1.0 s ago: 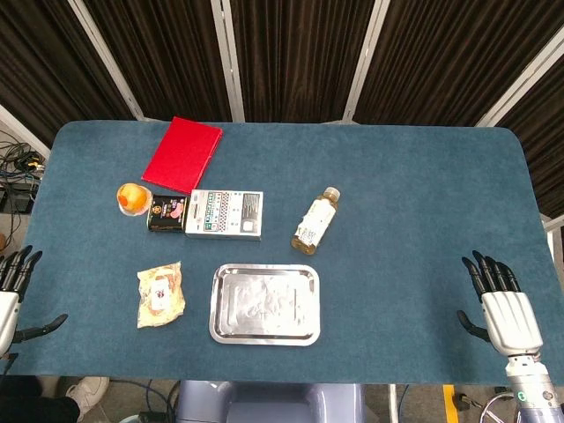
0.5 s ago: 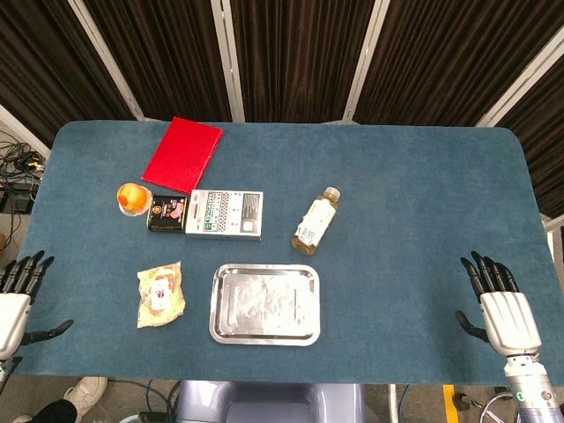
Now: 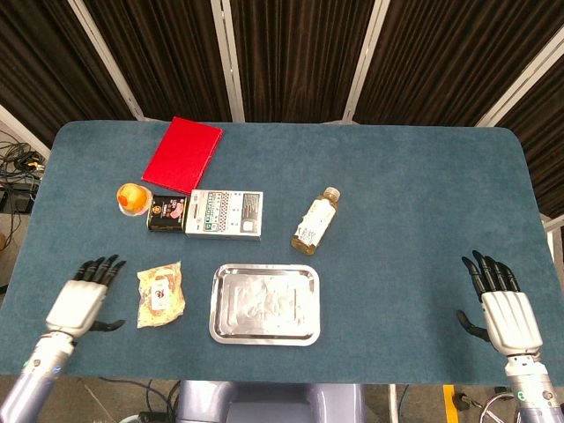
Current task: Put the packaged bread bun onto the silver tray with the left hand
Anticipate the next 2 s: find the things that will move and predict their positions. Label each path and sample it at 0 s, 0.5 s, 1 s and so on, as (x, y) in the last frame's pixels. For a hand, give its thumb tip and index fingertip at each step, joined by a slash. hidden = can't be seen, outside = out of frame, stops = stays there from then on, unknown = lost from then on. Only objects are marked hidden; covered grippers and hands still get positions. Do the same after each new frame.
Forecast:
packaged bread bun: (160, 295) (164, 293) (165, 288) (215, 289) (242, 292)
left hand: (123, 322)/(125, 262) (164, 310)/(164, 267) (168, 302)/(159, 267) (214, 304)/(215, 266) (201, 303)/(203, 250)

